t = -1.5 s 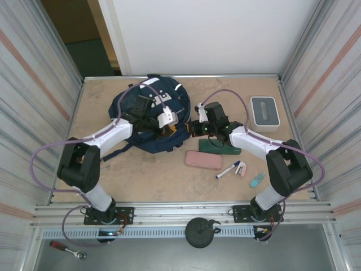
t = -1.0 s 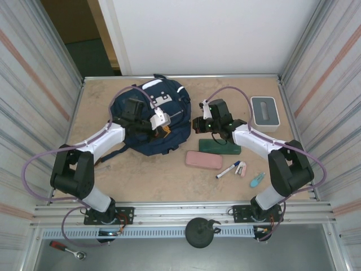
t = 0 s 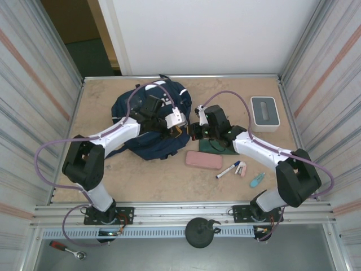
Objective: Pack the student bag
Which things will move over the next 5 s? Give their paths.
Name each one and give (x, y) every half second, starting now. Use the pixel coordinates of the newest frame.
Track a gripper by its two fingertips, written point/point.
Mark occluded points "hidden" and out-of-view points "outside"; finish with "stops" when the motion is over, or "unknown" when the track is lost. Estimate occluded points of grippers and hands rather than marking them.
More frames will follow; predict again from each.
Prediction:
navy blue backpack: (155, 119) (157, 119) (159, 118) (161, 117) (161, 117) (164, 118) (170, 114) (175, 105) (171, 107) stops
robot's left gripper: (180, 130)/(181, 132) (172, 130)/(172, 130) (170, 129)/(170, 130) (165, 126)/(165, 126) (166, 127)/(166, 127) (169, 132)/(169, 132) (166, 127)/(166, 127) (134, 114)/(141, 116) (147, 116)/(159, 118) (170, 123)/(182, 128) (172, 126)/(183, 132)
robot's right gripper: (189, 128)/(189, 128) (195, 120)/(195, 120) (200, 118)/(201, 118) (201, 113)/(203, 113) (203, 105)/(211, 110) (201, 104)/(203, 105) (215, 114)/(215, 115) (191, 130)/(195, 131) (192, 119)/(197, 119) (197, 127)/(199, 128) (198, 127)/(200, 128)

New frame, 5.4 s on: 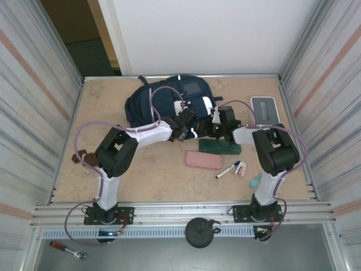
robot's left gripper: (171, 126)/(180, 132) (174, 128)/(179, 132) (175, 130)/(177, 131) (176, 129)/(177, 130) (174, 128)/(176, 129) (173, 128)/(173, 128) (162, 127)/(162, 127) (164, 125)/(164, 125) (158, 126)/(159, 126) (161, 127)/(162, 127) (175, 128)/(176, 128)
robot's right gripper: (198, 127)/(200, 128) (198, 127)/(200, 128) (198, 127)/(200, 128) (198, 127)/(200, 129) (198, 128)/(201, 129) (198, 128)/(201, 129) (204, 126)/(208, 128) (208, 122)/(217, 128) (210, 123)/(211, 123) (212, 112)/(214, 113) (211, 116)/(222, 122)

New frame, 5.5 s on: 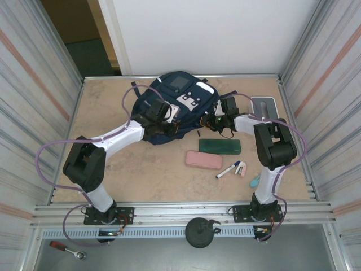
robot's left gripper: (175, 128)/(175, 128) (163, 127)/(164, 127) (170, 126)/(171, 126) (169, 126)/(169, 126) (172, 128)/(172, 128) (170, 128)/(170, 128) (170, 128)/(170, 128) (171, 127)/(172, 127) (172, 127)/(172, 127) (176, 129)/(176, 129) (181, 129)/(181, 129)
robot's right gripper: (201, 123)/(203, 124) (203, 122)/(203, 122) (202, 121)/(202, 121) (204, 124)/(204, 124) (202, 124)/(202, 124) (205, 126)/(206, 127) (204, 125)/(206, 127) (202, 109)/(209, 112) (197, 113)/(204, 117) (198, 116)/(199, 116) (200, 116)/(200, 116)

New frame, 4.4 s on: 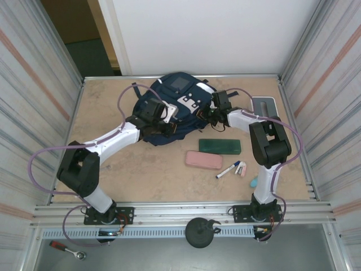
navy blue backpack: (175, 107) (177, 108) (181, 108) stops
robot's left gripper: (174, 128)/(175, 128) (180, 129)/(181, 129) (171, 129)/(171, 129) (176, 126)/(177, 126) (165, 126)/(165, 126) (176, 126)/(177, 127) (168, 127)/(168, 127) (169, 126)/(170, 127) (170, 126)/(170, 126) (173, 126)/(174, 126) (173, 129)/(173, 129)

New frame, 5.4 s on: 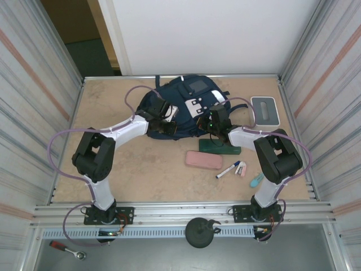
robot's left gripper: (173, 129)/(174, 130) (173, 131)/(175, 131) (174, 131)/(176, 132) (175, 132)/(175, 132) (175, 127)/(175, 127) (175, 127)/(175, 127) (172, 131)/(173, 131) (173, 136)/(174, 136) (172, 138)/(174, 138) (172, 139)/(173, 139) (169, 132)/(170, 132)

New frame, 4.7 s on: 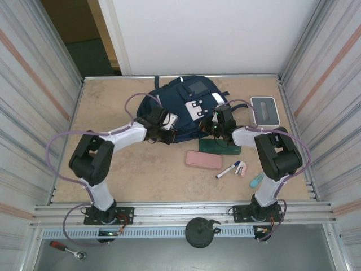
robot's left gripper: (172, 137)/(172, 138) (170, 132)/(170, 132) (170, 134)/(171, 134) (169, 136)/(169, 136) (166, 130)/(166, 130) (159, 123)/(159, 123) (151, 117)/(152, 117) (148, 123)/(148, 123) (156, 128)/(157, 128) (169, 131)/(169, 131) (168, 130)/(168, 130)
robot's right gripper: (201, 125)/(201, 125) (183, 121)/(192, 115) (175, 127)/(181, 119) (173, 127)/(175, 123) (173, 120)/(174, 120) (181, 115)/(181, 115) (181, 114)/(181, 113) (207, 127)/(218, 127) (209, 113)/(217, 116) (193, 118)/(203, 114) (175, 132)/(180, 125)

